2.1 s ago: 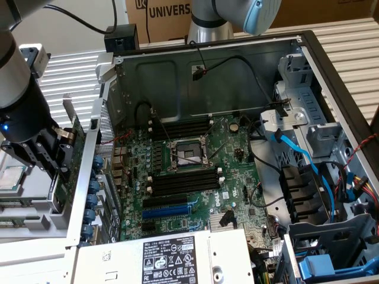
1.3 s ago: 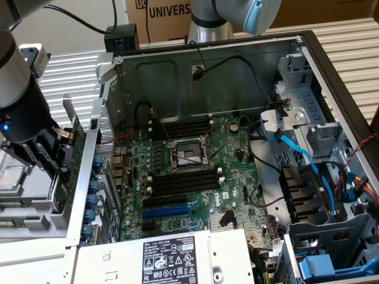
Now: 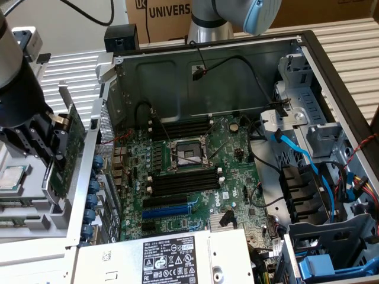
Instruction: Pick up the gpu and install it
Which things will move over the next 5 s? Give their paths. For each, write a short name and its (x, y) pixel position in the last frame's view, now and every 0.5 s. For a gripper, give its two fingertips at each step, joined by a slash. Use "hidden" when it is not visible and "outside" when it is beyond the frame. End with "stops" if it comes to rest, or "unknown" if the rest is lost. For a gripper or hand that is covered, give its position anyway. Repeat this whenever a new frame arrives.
green graphics card with black cooler: (62, 153) (58, 142) (55, 130) (52, 118) (49, 105) (46, 92) (47, 76) (47, 60) (49, 47) (50, 39) (52, 34)
black two-finger gripper: (52, 169)/(61, 169) (46, 159)/(56, 158) (42, 147)/(52, 147) (38, 135)/(48, 134) (35, 122)/(45, 121) (32, 109)/(43, 107) (32, 93)/(43, 91) (33, 76)/(44, 75) (35, 61)/(46, 60) (36, 51)/(48, 50) (38, 46)/(50, 44)

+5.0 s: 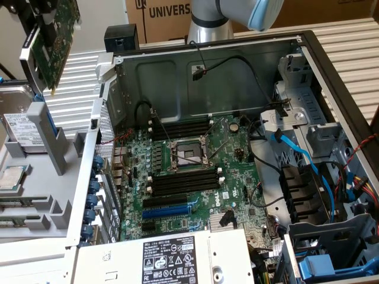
green graphics card with black cooler: (52, 34) (59, 33) (66, 33) (74, 32) (81, 32) (92, 32) (106, 34) (123, 40) (137, 47) (148, 54) (154, 59)
black two-finger gripper: (38, 46)/(50, 44) (46, 45)/(58, 44) (53, 44)/(66, 43) (61, 44)/(73, 43) (69, 43)/(81, 42) (82, 43)/(94, 42) (97, 44)/(109, 43) (115, 47)/(127, 47) (131, 52)/(142, 52) (142, 58)/(154, 57) (148, 63)/(160, 62)

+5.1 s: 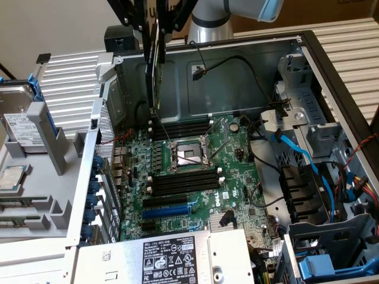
green graphics card with black cooler: (156, 60) (158, 63) (160, 65) (161, 66) (161, 66) (162, 66) (162, 66) (162, 66) (163, 66) (166, 66) (167, 66)
black two-finger gripper: (149, 64)/(162, 63) (151, 66)/(164, 65) (154, 67)/(166, 67) (155, 68)/(167, 67) (155, 68)/(167, 68) (155, 68)/(167, 68) (155, 69)/(168, 68) (155, 70)/(168, 68) (156, 70)/(169, 67) (160, 70)/(173, 67) (162, 71)/(175, 67)

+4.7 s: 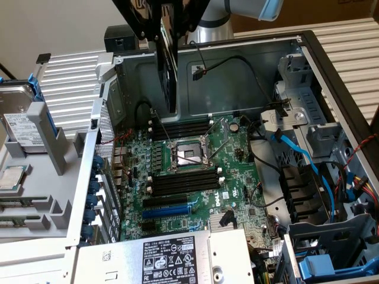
black two-finger gripper: (161, 70)/(174, 67) (162, 71)/(175, 67) (163, 71)/(176, 67) (165, 72)/(177, 67) (167, 72)/(178, 67) (169, 73)/(179, 67) (172, 73)/(181, 67) (173, 73)/(182, 67) (175, 74)/(183, 67) (177, 74)/(184, 67) (179, 74)/(186, 67)

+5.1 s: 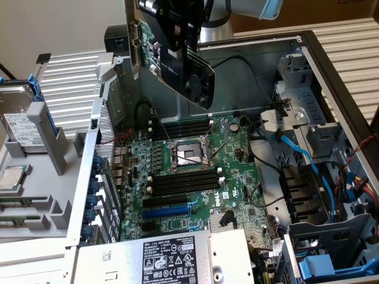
green graphics card with black cooler: (173, 65) (173, 64) (173, 65) (173, 66) (173, 68) (172, 70) (172, 71) (173, 72) (173, 74) (173, 73) (173, 70)
black two-finger gripper: (179, 74)/(186, 67) (181, 74)/(187, 67) (182, 74)/(188, 68) (183, 76)/(188, 69) (184, 77)/(189, 70) (185, 78)/(189, 71) (186, 79)/(190, 72) (188, 80)/(191, 73) (190, 81)/(191, 73) (191, 80)/(192, 72) (191, 76)/(192, 69)

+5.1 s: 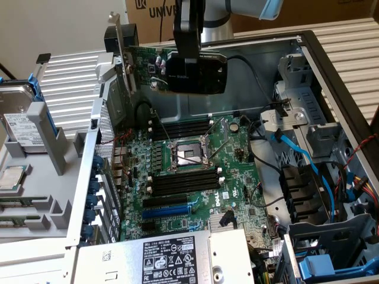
green graphics card with black cooler: (173, 70) (173, 74) (172, 80) (172, 87) (172, 91) (172, 93) (172, 96) (171, 105) (169, 117) (169, 129) (169, 140)
black two-finger gripper: (191, 76)/(192, 69) (192, 79)/(192, 72) (192, 84)/(192, 76) (194, 91)/(193, 83) (195, 95)/(194, 86) (195, 97)/(195, 89) (196, 100)/(195, 92) (194, 108)/(194, 100) (192, 120)/(191, 112) (191, 133)/(190, 125) (191, 144)/(191, 135)

